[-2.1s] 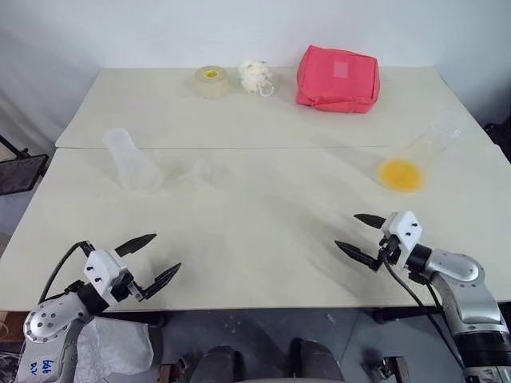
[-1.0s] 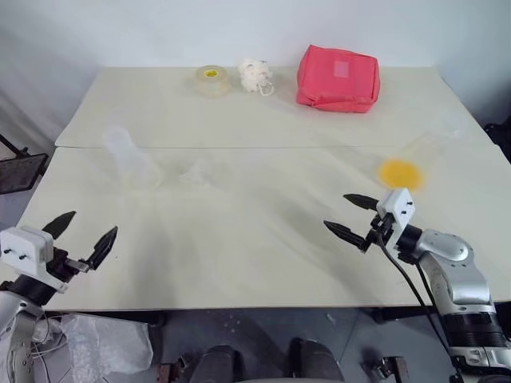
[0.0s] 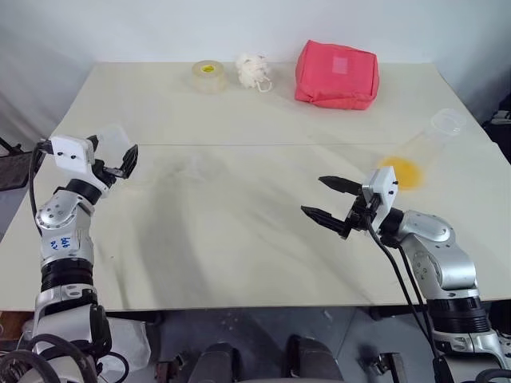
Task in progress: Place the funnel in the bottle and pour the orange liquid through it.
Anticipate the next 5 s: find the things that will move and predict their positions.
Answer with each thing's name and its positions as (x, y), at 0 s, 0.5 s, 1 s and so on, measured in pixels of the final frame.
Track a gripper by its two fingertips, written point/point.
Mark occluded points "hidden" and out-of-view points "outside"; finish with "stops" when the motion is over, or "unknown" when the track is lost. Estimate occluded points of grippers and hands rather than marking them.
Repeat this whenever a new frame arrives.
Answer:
frosted conical flask: (130, 157) (182, 155) (247, 154) (295, 173) (295, 184) stops
clear plastic funnel: (196, 172) (196, 172) (196, 172) (196, 172) (196, 172) (196, 172) (196, 172) (196, 172) (196, 172) (196, 170) (190, 160)
left gripper: (97, 135)/(137, 144) (159, 136)/(190, 146) (236, 133)/(258, 149) (295, 149)/(311, 169) (297, 160)/(312, 187) (282, 164)/(296, 195) (180, 151)/(203, 180) (157, 165)/(187, 186) (164, 157)/(196, 175) (186, 163)/(210, 177) (186, 167)/(192, 171)
right gripper: (318, 179)/(300, 207) (328, 182)/(311, 211) (341, 186)/(324, 216) (353, 193)/(336, 222) (358, 192)/(338, 221) (359, 186)/(339, 215) (356, 189)/(340, 221) (350, 190)/(336, 222) (346, 191)/(333, 223) (348, 197)/(332, 228) (350, 193)/(334, 224)

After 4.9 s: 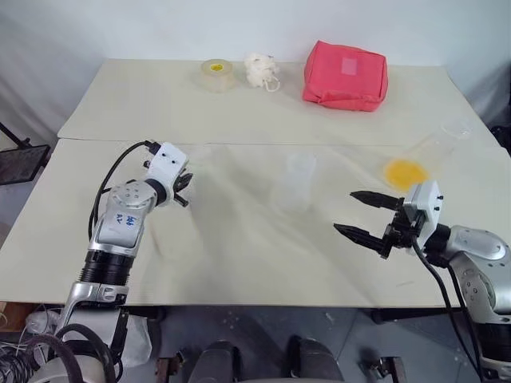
clear plastic funnel: (192, 163) (178, 150) (162, 153) (141, 160) (137, 166) (142, 165) (156, 166) (201, 156) (240, 146) (274, 139) (281, 142)
left gripper: (187, 169)/(193, 174) (183, 156)/(189, 158) (155, 147)/(192, 153) (123, 153)/(164, 159) (117, 167)/(156, 172) (145, 166)/(152, 168) (159, 171)/(163, 172) (194, 157)/(197, 160) (227, 145)/(230, 150) (257, 136)/(259, 140) (271, 137)/(267, 148)

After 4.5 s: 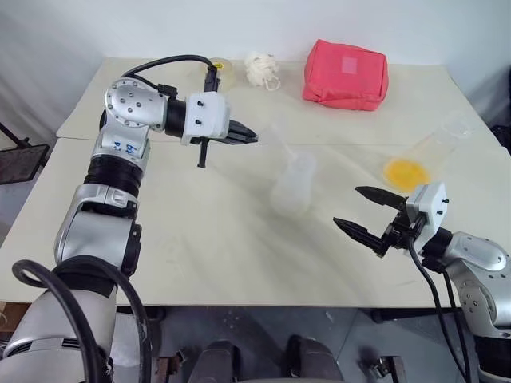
clear plastic funnel: (274, 139) (281, 142) (287, 145) (291, 147) (293, 149) (294, 150) (298, 151) (305, 152) stops
left gripper: (257, 136)/(259, 140) (271, 137)/(267, 148) (284, 138)/(276, 155) (301, 126)/(279, 163) (321, 119)/(295, 166) (298, 60)/(294, 116) (293, 61)/(297, 114) (307, 89)/(307, 138) (275, 77)/(283, 124) (219, 159)/(227, 191) (225, 166)/(232, 200)
right gripper: (354, 188)/(333, 218) (356, 190)/(333, 218) (358, 191)/(333, 219) (359, 192)/(334, 220) (360, 192)/(334, 220) (361, 191)/(334, 219) (361, 191)/(335, 218) (361, 193)/(335, 219) (372, 194)/(345, 219) (465, 174)/(417, 184) (466, 165)/(420, 170)

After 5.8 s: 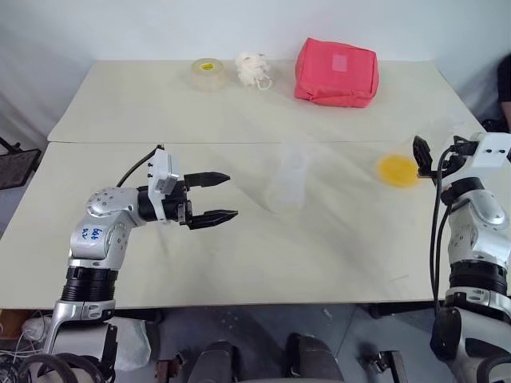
tall clear plastic bottle: (418, 151) (414, 147) (391, 138) (366, 116) (367, 96) (367, 89) (363, 89) (360, 87) (359, 83) (358, 78) (355, 73)
left gripper: (231, 178)/(239, 212) (231, 177)/(239, 212) (236, 166)/(245, 201) (246, 157)/(252, 194) (251, 156)/(254, 194) (253, 156)/(257, 193) (254, 157)/(258, 193) stops
right gripper: (456, 136)/(416, 136) (453, 126)/(413, 124) (422, 110)/(382, 118) (364, 89)/(334, 118) (337, 87)/(323, 126) (328, 95)/(323, 135) (322, 101)/(322, 140) (316, 104)/(321, 141) (314, 105)/(321, 139) (313, 105)/(321, 136) (309, 106)/(320, 135)

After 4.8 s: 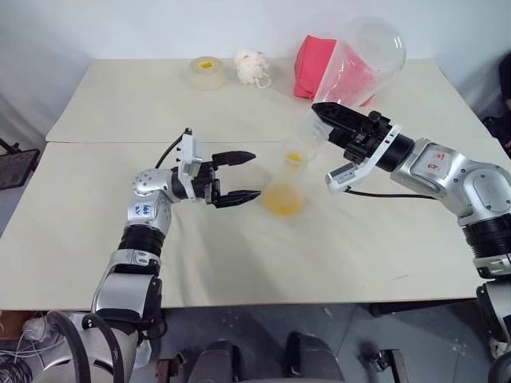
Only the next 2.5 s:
tall clear plastic bottle: (357, 76) (355, 73) (383, 107) (417, 154) (406, 161) (402, 161)
left gripper: (256, 156)/(261, 192) (256, 156)/(261, 192) (253, 154)/(261, 188) (248, 150)/(260, 180) (243, 145)/(257, 171) (244, 148)/(257, 173)
right gripper: (311, 106)/(321, 136) (309, 106)/(320, 135) (373, 115)/(362, 129) (460, 127)/(417, 124) (469, 128)/(413, 129) (489, 102)/(429, 99)

